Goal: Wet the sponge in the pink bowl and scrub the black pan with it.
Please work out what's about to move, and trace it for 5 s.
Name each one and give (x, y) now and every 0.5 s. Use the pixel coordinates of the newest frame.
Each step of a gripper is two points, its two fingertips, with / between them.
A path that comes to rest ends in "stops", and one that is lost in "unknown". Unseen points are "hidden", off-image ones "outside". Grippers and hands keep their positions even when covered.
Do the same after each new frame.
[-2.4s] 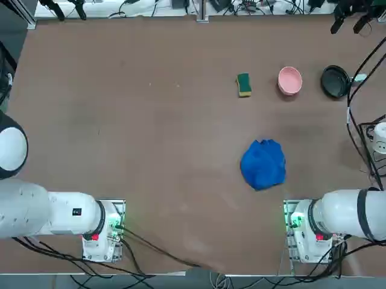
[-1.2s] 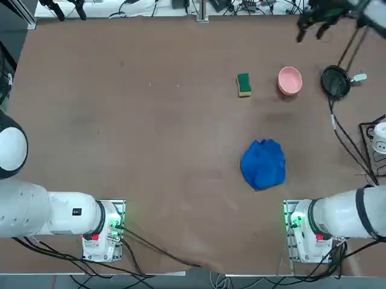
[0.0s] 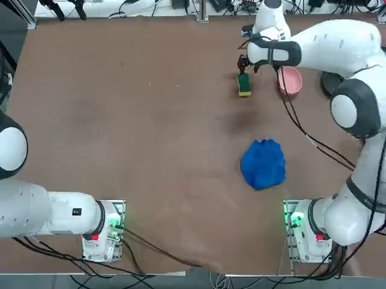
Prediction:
green and yellow sponge: (244, 85) (244, 85) (244, 85) (244, 85) (244, 83) (248, 77) (264, 63) (294, 54) (303, 64) (296, 74) (291, 81)
right gripper: (241, 73)/(256, 72) (238, 80)/(252, 77) (236, 84)/(251, 81) (237, 85)/(250, 83) (239, 84)/(248, 82) (244, 78)/(251, 76) (261, 63)/(267, 62) (290, 54)/(296, 53) (298, 65)/(305, 63) (292, 75)/(299, 74) (288, 81)/(294, 79)

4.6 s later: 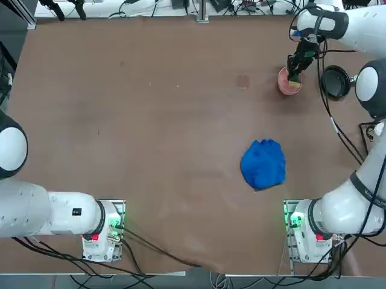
green and yellow sponge: (294, 76) (291, 82) (289, 84) (289, 82) (302, 70) (323, 68) (336, 75) (340, 84) (337, 81) (334, 78) (332, 81)
right gripper: (290, 77)/(297, 76) (287, 82)/(294, 81) (286, 84)/(293, 83) (286, 83)/(293, 82) (298, 71)/(305, 70) (318, 69)/(325, 68) (332, 76)/(339, 74) (335, 84)/(342, 82) (332, 81)/(339, 80) (330, 79)/(337, 78) (328, 82)/(335, 80)

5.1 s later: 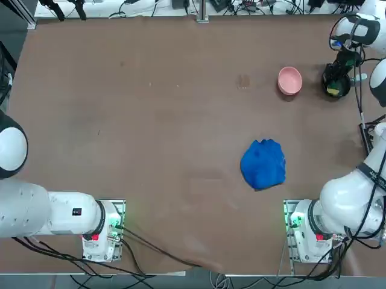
green and yellow sponge: (332, 84) (340, 89) (343, 84) (337, 80) (333, 79) (336, 85) (343, 86) (341, 82) (337, 78) (331, 81) (336, 75)
right gripper: (328, 84)/(335, 82) (336, 89)/(343, 87) (339, 84)/(346, 82) (333, 80)/(340, 79) (329, 79)/(336, 78) (332, 85)/(339, 84) (338, 86)/(345, 84) (337, 82)/(344, 80) (333, 78)/(340, 77) (327, 81)/(334, 79) (331, 75)/(338, 74)

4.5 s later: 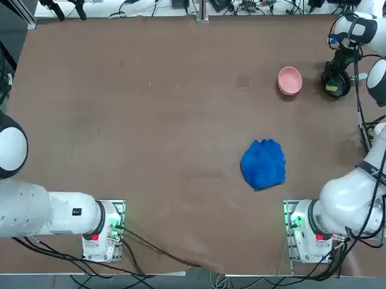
green and yellow sponge: (331, 81) (336, 75) (337, 65) (309, 58) (275, 61) (249, 75) (244, 82) (245, 84) stops
right gripper: (327, 81)/(334, 79) (331, 75)/(338, 74) (333, 65)/(340, 63) (305, 59)/(312, 57) (271, 62)/(277, 61) (245, 75)/(252, 74) (241, 82)/(247, 81) (242, 84)/(248, 84) (239, 84)/(251, 83) (239, 79)/(253, 78) (256, 56)/(272, 52)

